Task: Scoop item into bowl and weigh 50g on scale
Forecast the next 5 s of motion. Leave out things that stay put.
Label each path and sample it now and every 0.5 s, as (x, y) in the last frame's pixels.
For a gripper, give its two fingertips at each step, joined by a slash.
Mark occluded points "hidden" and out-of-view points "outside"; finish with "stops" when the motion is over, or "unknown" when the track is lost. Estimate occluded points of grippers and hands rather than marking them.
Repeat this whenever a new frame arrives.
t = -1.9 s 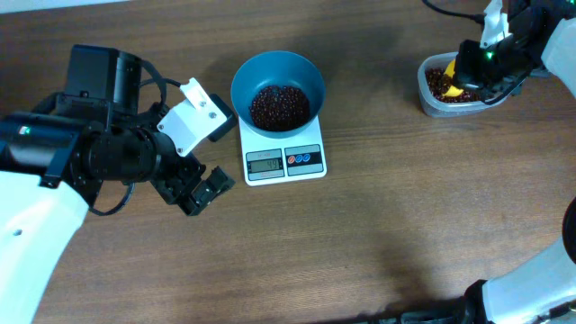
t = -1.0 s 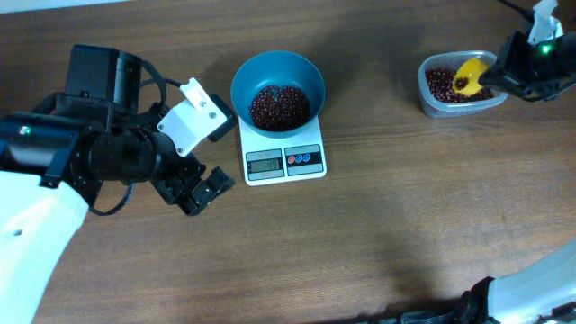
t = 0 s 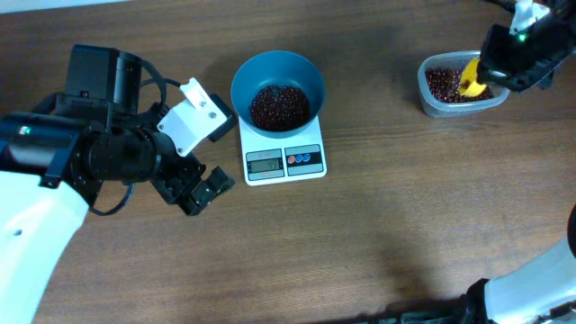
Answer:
yellow measuring scoop: (483, 73) (455, 13) (323, 47) (323, 46) (314, 48) (313, 47) (311, 46) (304, 47) stops
right gripper: (478, 76)/(480, 69) (463, 22)/(464, 15) (328, 55)/(328, 48) (325, 54)/(327, 47) (316, 55)/(318, 47) (315, 54)/(318, 47) (314, 54)/(317, 46) (308, 56)/(311, 48) stops

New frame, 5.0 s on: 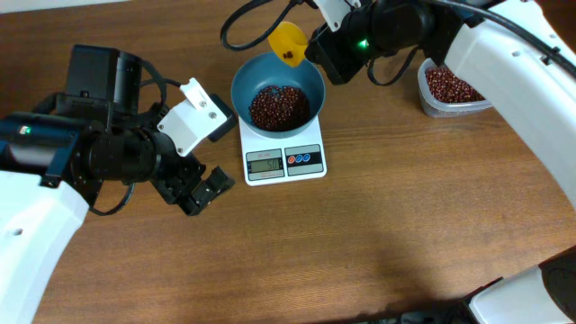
yellow measuring scoop: (301, 46) (301, 42) (369, 37) (436, 32) (507, 62) (535, 91) (471, 142) (444, 169) (451, 174) (454, 176) (457, 178)
right gripper: (305, 55)/(308, 48) (304, 52)/(307, 45) (371, 47)/(373, 39) (438, 41)/(440, 34) (506, 69)/(505, 61) (531, 101)/(533, 93) (467, 153)/(470, 145) (430, 168)/(447, 161) (442, 152)/(462, 137) (470, 127)/(467, 96) (498, 102)/(472, 55)

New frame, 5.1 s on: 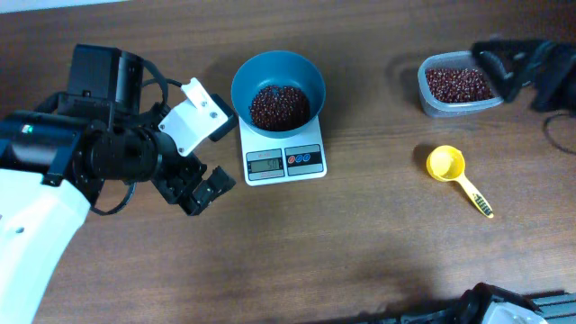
left gripper: (234, 121)/(233, 183) (234, 121)/(233, 183) (234, 121)/(233, 183) (234, 124)/(232, 187) (233, 128)/(231, 191) (202, 155)/(210, 205) (151, 168)/(186, 194) (101, 181)/(162, 182) (91, 183)/(158, 180) stops
right gripper: (504, 97)/(473, 47) (403, 149)/(472, 117) (399, 159)/(462, 133) (398, 159)/(460, 135) (397, 159)/(459, 136) (397, 159)/(459, 137) (397, 159)/(459, 137) (397, 159)/(459, 137) (397, 159)/(459, 137) (397, 159)/(459, 137) (401, 157)/(464, 137)

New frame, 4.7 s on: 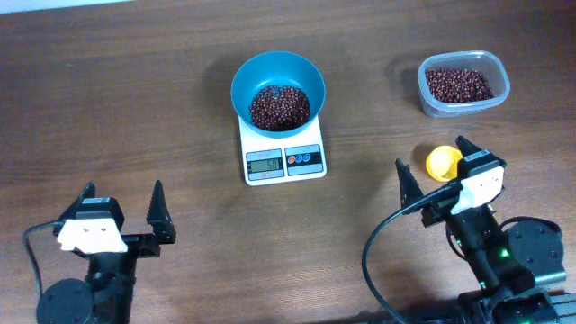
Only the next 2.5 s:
right gripper: (397, 159)/(459, 137) (404, 156)/(467, 137) (411, 153)/(476, 137) stops

